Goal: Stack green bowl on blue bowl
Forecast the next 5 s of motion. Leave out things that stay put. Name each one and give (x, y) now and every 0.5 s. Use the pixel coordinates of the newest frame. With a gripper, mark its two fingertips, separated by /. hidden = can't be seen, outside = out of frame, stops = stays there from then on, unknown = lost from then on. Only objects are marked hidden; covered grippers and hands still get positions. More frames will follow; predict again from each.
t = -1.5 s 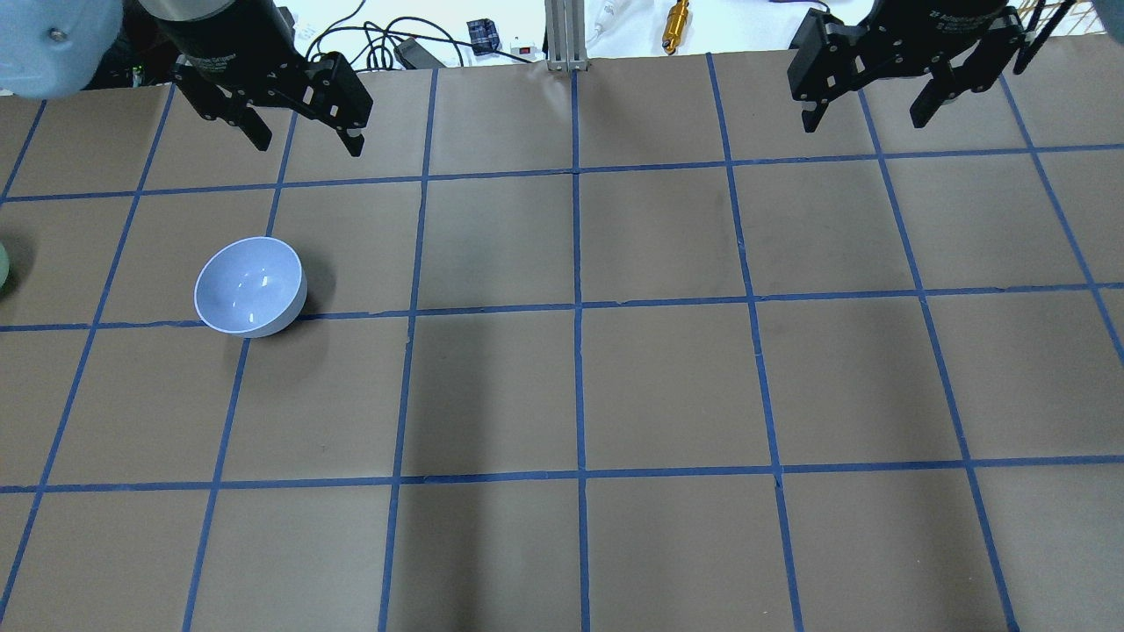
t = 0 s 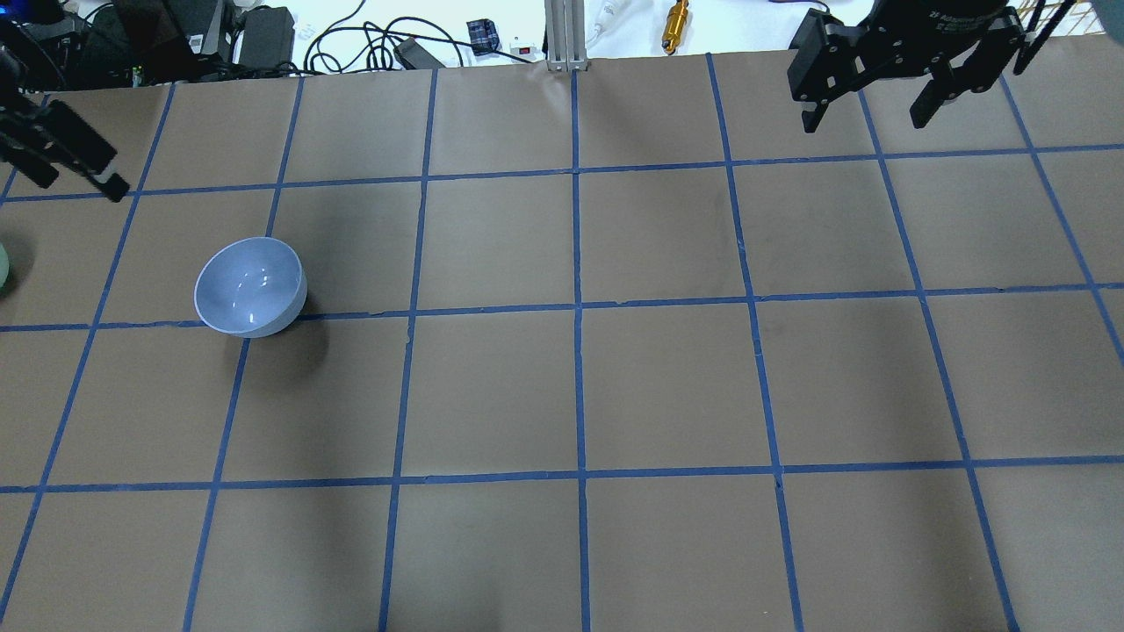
green bowl: (2, 265) (2, 265) (2, 265) (2, 265) (2, 265) (2, 265) (0, 265) hidden (9, 201) (76, 225) (148, 239)
robot's left gripper: (43, 184)/(108, 198) outside outside outside outside outside outside outside outside (67, 275)/(67, 280) (174, 300)/(174, 305)

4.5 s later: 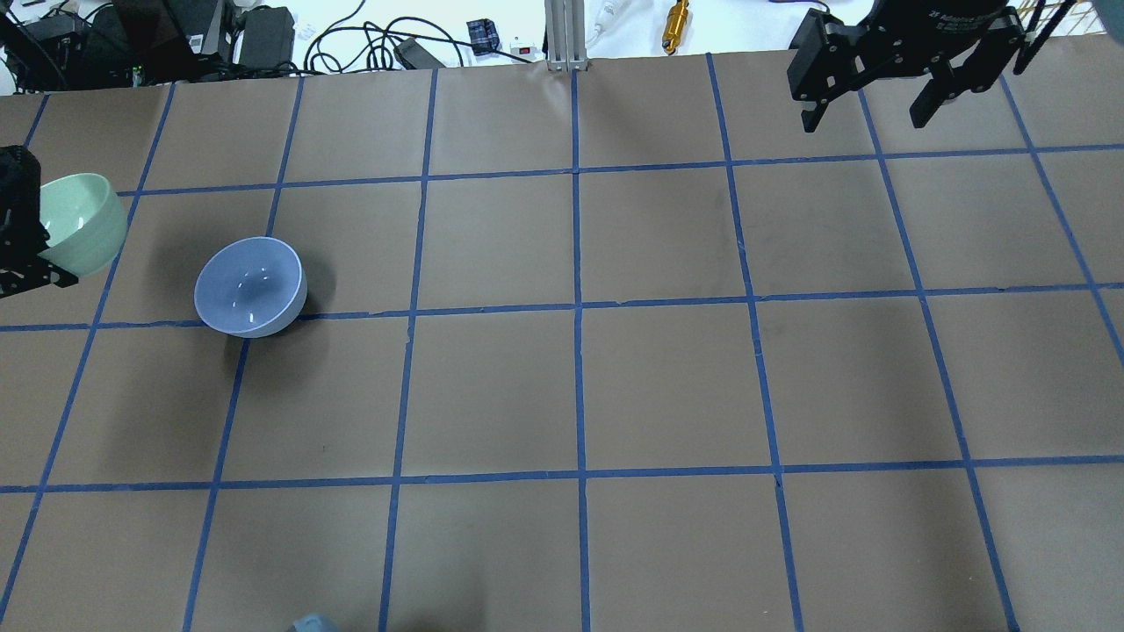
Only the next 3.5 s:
green bowl: (76, 225) (148, 239) (219, 265) (231, 266) (242, 277) stops
robot's left gripper: (67, 275)/(67, 280) (174, 300)/(174, 305) (221, 319)/(221, 324) (234, 304)/(235, 313) (223, 268)/(231, 324) (176, 215)/(197, 267) (194, 173)/(256, 204) (275, 193)/(359, 201)

